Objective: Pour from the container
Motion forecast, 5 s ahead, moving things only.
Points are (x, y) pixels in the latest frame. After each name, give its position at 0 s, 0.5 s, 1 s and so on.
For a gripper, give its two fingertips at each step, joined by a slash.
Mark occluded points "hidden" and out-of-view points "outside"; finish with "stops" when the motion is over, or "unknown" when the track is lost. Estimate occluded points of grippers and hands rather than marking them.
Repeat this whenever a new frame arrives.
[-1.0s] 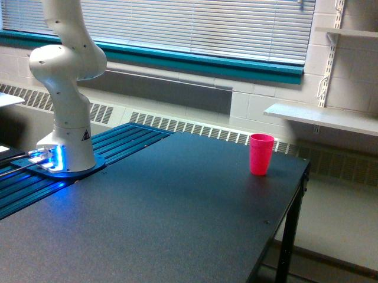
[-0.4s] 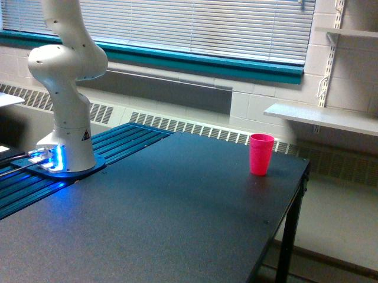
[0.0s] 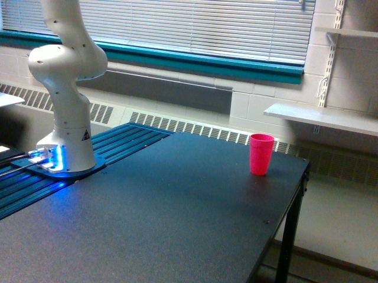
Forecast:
clear plastic cup: hidden hidden hidden (253, 12) (254, 36) (249, 53) (245, 70) (242, 84) (242, 93) (241, 103) (241, 108)
gripper: outside outside outside (257, 4)/(258, 5) (255, 42)/(256, 42) (249, 56)/(249, 56) (244, 72)/(244, 72) (240, 89)/(241, 89) (240, 98)/(240, 97) (240, 105)/(240, 104) (238, 111)/(238, 110)

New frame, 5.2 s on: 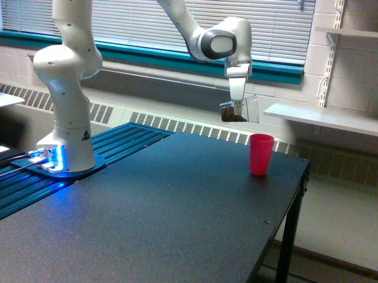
clear plastic cup: (240, 110) (243, 114) (245, 116) (246, 117) (246, 119) (247, 121) (248, 122) (247, 122) (248, 121) (250, 120) (252, 120)
gripper: (238, 112)/(238, 111) (241, 116)/(241, 115) (242, 118)/(242, 118) (244, 118)/(243, 117) (243, 120)/(242, 120) (244, 121)/(244, 121) (244, 124)/(244, 123) (244, 123)/(244, 123) (242, 124)/(242, 123) (247, 120)/(246, 119) (249, 121)/(248, 121)

